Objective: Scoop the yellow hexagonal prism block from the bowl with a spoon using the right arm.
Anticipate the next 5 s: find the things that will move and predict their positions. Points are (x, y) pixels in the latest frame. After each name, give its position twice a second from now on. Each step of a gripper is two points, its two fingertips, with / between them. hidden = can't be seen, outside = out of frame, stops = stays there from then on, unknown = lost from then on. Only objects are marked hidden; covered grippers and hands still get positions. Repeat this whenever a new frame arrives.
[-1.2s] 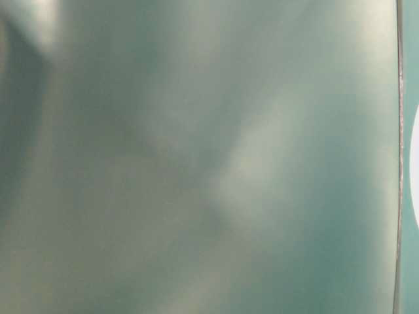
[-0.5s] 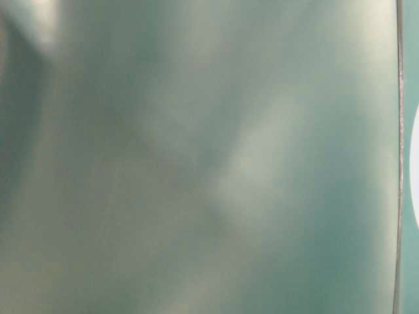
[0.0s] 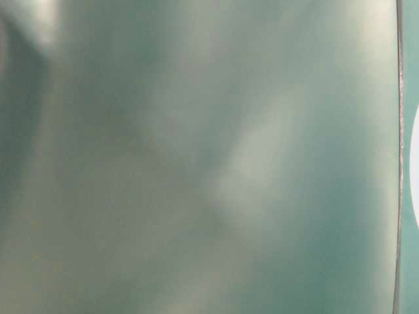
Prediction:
red plastic spoon: hidden hidden hidden hidden hidden hidden hidden hidden hidden (387, 58) (382, 67)
robot's right gripper: outside outside outside outside outside outside outside outside outside (337, 12)/(341, 21) (374, 69)/(372, 72)

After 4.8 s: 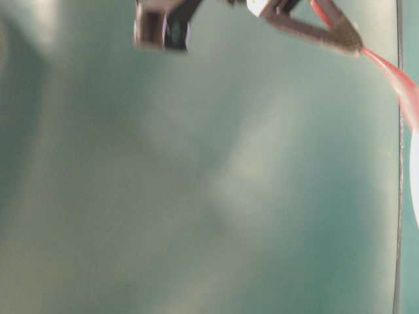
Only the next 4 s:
red plastic spoon: (383, 65) (380, 69) (394, 67) (395, 98) (386, 126) (379, 149) (357, 164) (309, 150) (262, 136)
yellow hexagonal prism block: hidden hidden hidden hidden hidden hidden (374, 221) (317, 202) (261, 183)
robot's right gripper: (350, 47)/(351, 51) (400, 79)/(394, 82) outside/(417, 86) outside/(417, 121) (407, 154)/(398, 149) (386, 164)/(380, 157) (305, 140)/(304, 138) (241, 100)/(246, 103) (234, 102)/(241, 105)

